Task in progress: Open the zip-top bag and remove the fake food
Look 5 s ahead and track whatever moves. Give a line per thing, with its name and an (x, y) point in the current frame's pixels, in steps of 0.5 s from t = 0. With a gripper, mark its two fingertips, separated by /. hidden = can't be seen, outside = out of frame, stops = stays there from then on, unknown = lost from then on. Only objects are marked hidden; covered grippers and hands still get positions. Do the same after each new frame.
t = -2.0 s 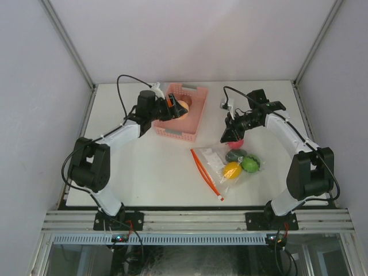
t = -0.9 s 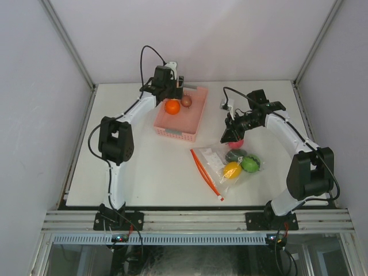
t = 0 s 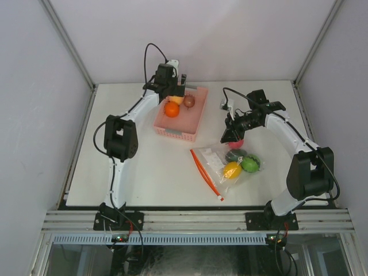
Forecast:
yellow lemon: (232, 170) (232, 170) (232, 170) (232, 170) (232, 170) (232, 171) (231, 171) (227, 171) (223, 171) (220, 170) (217, 170)
robot's left gripper: (166, 89)/(182, 92) (154, 90)/(172, 90) (154, 109)/(168, 109) (178, 145)/(186, 151) (188, 168)/(191, 172) (197, 170)/(200, 175) (203, 168)/(206, 174) (205, 167)/(209, 177) (207, 164)/(214, 180) (213, 161)/(220, 177) (216, 163)/(221, 175)
robot's right gripper: (221, 141)/(222, 139) (222, 141)/(223, 139) (226, 151)/(226, 144) (232, 172)/(227, 159) (235, 169)/(232, 159) (237, 169)/(234, 161) (239, 170)/(237, 164) (236, 169)/(235, 167) (230, 169)/(230, 167) (229, 169)/(228, 168) (227, 169)/(227, 167)

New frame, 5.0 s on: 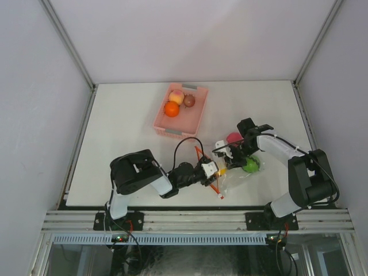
yellow lemon: (217, 170) (210, 168) (203, 168) (200, 171) (204, 167) (209, 162) (210, 161) (210, 160) (209, 146) (198, 111) (193, 94)
robot's left gripper: (216, 163)/(221, 175) (209, 162)/(215, 174) (197, 166)/(203, 175) (193, 173)/(198, 179) (204, 167)/(206, 170) (211, 161)/(211, 162) (211, 162)/(211, 162) (203, 157)/(205, 158) (170, 147)/(182, 153) (135, 147)/(154, 153) (130, 147)/(150, 152)
robot's right gripper: (227, 169)/(227, 167) (228, 166)/(227, 164) (227, 165)/(227, 162) (225, 165)/(222, 154) (218, 169)/(212, 148) (212, 172)/(206, 153) (210, 170)/(205, 154) (211, 169)/(206, 154) (210, 154)/(209, 140) (194, 108)/(200, 98) (193, 100)/(202, 92)

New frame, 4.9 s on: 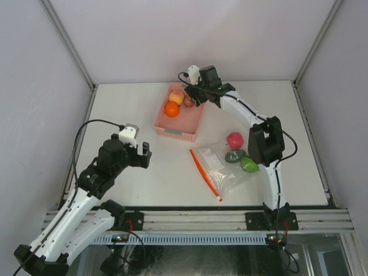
yellow lemon: (193, 94) hidden hidden hidden hidden (197, 106) stops
robot's left gripper: (130, 147)/(150, 153) (132, 146)/(151, 152) (132, 146)/(152, 152) (133, 146)/(152, 152) (134, 146)/(152, 152) (135, 146)/(153, 152) (141, 146)/(157, 152) (166, 151)/(176, 154) (185, 161)/(190, 166) (194, 166)/(197, 172) (199, 167)/(202, 174)
robot's right gripper: (193, 101)/(201, 93) (191, 99)/(200, 92) (192, 99)/(202, 91) (192, 100)/(202, 92) (191, 101)/(202, 92) (194, 100)/(205, 88) (215, 125)/(223, 111) (226, 154)/(229, 139) (236, 157)/(238, 144) (240, 158)/(241, 151) (238, 160)/(238, 156)

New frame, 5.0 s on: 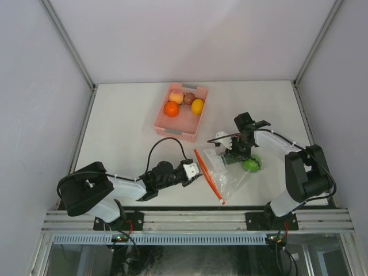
dark green avocado: (231, 157) (228, 158) (227, 159) (224, 161) (219, 164) (216, 165) (216, 164) (214, 164) (216, 166) stops
round light green vegetable: (251, 163) (251, 164) (251, 164) (250, 164) (248, 166) (245, 167) (244, 168) (242, 168) (245, 168) stops
red pomegranate: (237, 141) (236, 142) (235, 143) (235, 144) (234, 145) (233, 146) (233, 146) (233, 148) stops
robot's left gripper: (200, 167)/(203, 174) (203, 168)/(205, 175) (197, 170)/(200, 178) (196, 171)/(200, 179) (200, 167)/(205, 177) (204, 161)/(211, 175) (207, 159)/(214, 173) (206, 157)/(213, 172) (208, 159)/(214, 174) stops
robot's right gripper: (238, 161)/(238, 156) (234, 161)/(234, 152) (233, 165)/(229, 149) (232, 166)/(228, 154) (228, 165)/(226, 160) (224, 164)/(223, 162) (223, 165)/(221, 160) (219, 163)/(219, 161) (220, 162)/(219, 156) (219, 154)/(219, 153) (218, 160)/(218, 159)

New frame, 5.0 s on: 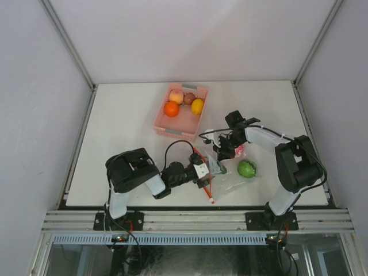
dark green avocado: (217, 167) (215, 170) (214, 169) (208, 170) (200, 174) (193, 177) (190, 170) (198, 171) (209, 170) (211, 168) (212, 167)
robot's left gripper: (207, 158)/(215, 176) (210, 159)/(217, 177) (211, 163)/(216, 174) (203, 164)/(209, 176) (195, 171)/(200, 180) (189, 178)/(195, 184) (186, 169)/(193, 172) (198, 173)/(203, 175) (208, 172)/(212, 173) (212, 170)/(215, 169) (212, 169)/(216, 167)
robot's right gripper: (218, 160)/(218, 159) (214, 164)/(214, 163) (215, 162)/(215, 161) (221, 156)/(221, 155) (223, 153)/(223, 152) (224, 148)/(224, 147) (220, 154)/(219, 148) (222, 171)/(215, 148) (218, 177)/(209, 155) (214, 179)/(206, 160) (212, 174)/(206, 160)

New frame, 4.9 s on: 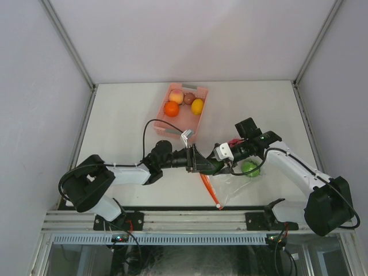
dark green avocado: (212, 167) (212, 167) (215, 166) (216, 158) (204, 136) (189, 113) (185, 105) hidden hidden hidden (182, 125)
robot's left gripper: (212, 169)/(216, 167) (211, 169)/(217, 167) (200, 163)/(208, 166) (166, 152)/(181, 157) (135, 148)/(155, 153) (131, 148)/(151, 153) stops
robot's right gripper: (212, 174)/(206, 160) (212, 174)/(206, 161) (215, 173)/(210, 159) (218, 167)/(214, 154) (210, 146)/(208, 133) (188, 120)/(190, 110) (183, 111)/(190, 103) (182, 108)/(190, 100) (182, 107)/(190, 98) (181, 108)/(192, 96) (182, 105)/(193, 93)

